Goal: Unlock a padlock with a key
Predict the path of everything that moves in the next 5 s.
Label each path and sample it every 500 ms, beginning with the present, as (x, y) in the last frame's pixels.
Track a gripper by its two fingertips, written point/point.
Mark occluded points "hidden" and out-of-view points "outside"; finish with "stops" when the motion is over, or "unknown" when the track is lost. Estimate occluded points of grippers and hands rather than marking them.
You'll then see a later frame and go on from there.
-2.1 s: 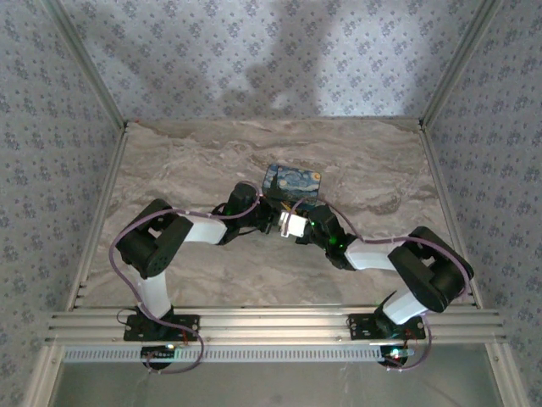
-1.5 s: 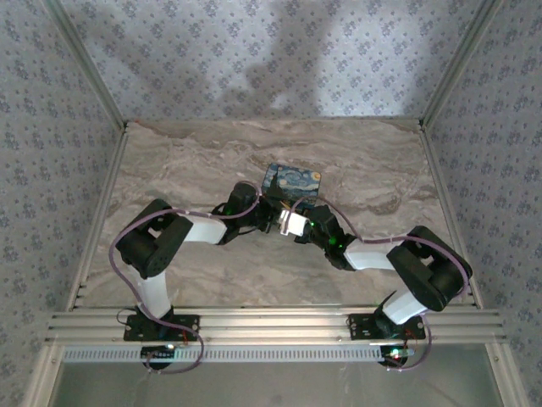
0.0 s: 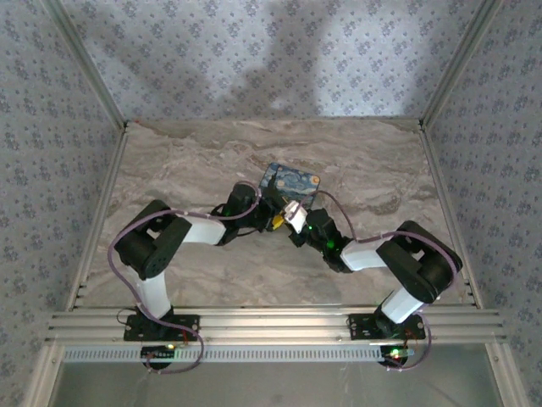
robot's left gripper: (285, 214)/(290, 203) (264, 207)/(272, 193) (245, 201)/(258, 188) (245, 188)/(260, 177) (254, 184)/(269, 175) (258, 193)/(270, 186) (256, 199)/(269, 192) (261, 185)/(275, 179) (276, 185)/(289, 180) stops
robot's right gripper: (286, 218)/(286, 217) (285, 221)/(285, 221) (289, 226)/(289, 225) (292, 225)/(293, 225) (299, 219)/(308, 218) (297, 207)/(307, 207) (299, 203)/(312, 203) (294, 212)/(306, 211) (287, 211)/(297, 210) (284, 211)/(292, 210) (284, 210)/(290, 210)

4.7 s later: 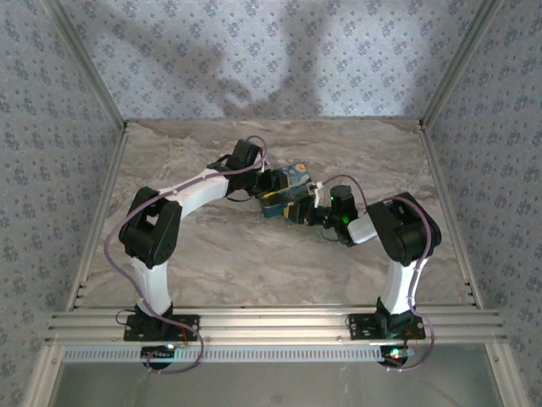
small blue padlock: (289, 219) (288, 220) (286, 218) (287, 218) (291, 218) (292, 216) (294, 214) (301, 211) (309, 208) (315, 210) (315, 231)
small silver key: (288, 226) (285, 227) (282, 226) (285, 226) (289, 226) (289, 225) (290, 222) (297, 219) (304, 216) (311, 217) (312, 239)
robot's left gripper: (277, 188)/(289, 183) (277, 188)/(289, 183) (277, 188)/(288, 183) (277, 188)/(288, 183) (276, 189)/(287, 185) (276, 192)/(287, 187) (276, 192)/(288, 187) (276, 192)/(288, 188) (272, 193)/(287, 188) (246, 184)/(264, 178) (208, 179)/(233, 175)
robot's right gripper: (284, 210)/(291, 209) (285, 210)/(290, 210) (287, 212)/(289, 212) (289, 211)/(289, 211) (294, 211)/(294, 211) (295, 209)/(295, 210) (296, 207)/(296, 208) (300, 203)/(300, 204) (311, 199)/(311, 199) (318, 201)/(319, 201) (318, 225)/(319, 225)

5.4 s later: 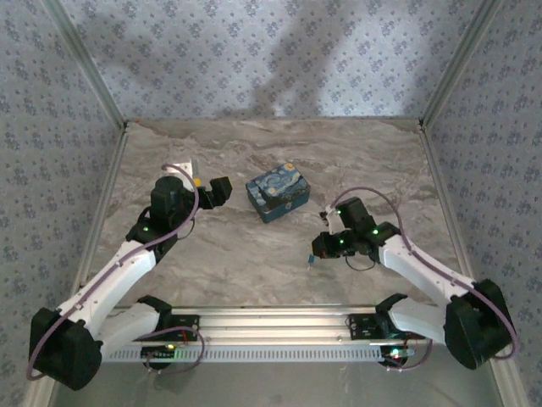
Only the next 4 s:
small blue padlock: (312, 258) (306, 267) stops
robot's left gripper: (199, 178)/(225, 174) (199, 179)/(225, 175) (198, 179)/(224, 175) (198, 179)/(224, 176) (188, 178)/(216, 174) (152, 175)/(184, 168) (148, 192)/(179, 187) (153, 196)/(182, 192) (153, 193)/(181, 190)
robot's right gripper: (311, 250)/(311, 249) (303, 259)/(304, 259) (300, 258)/(301, 258) (300, 255)/(305, 255) (320, 221)/(331, 221) (359, 196)/(388, 200) (366, 199)/(395, 202) (361, 190)/(390, 191) (361, 191)/(389, 191)

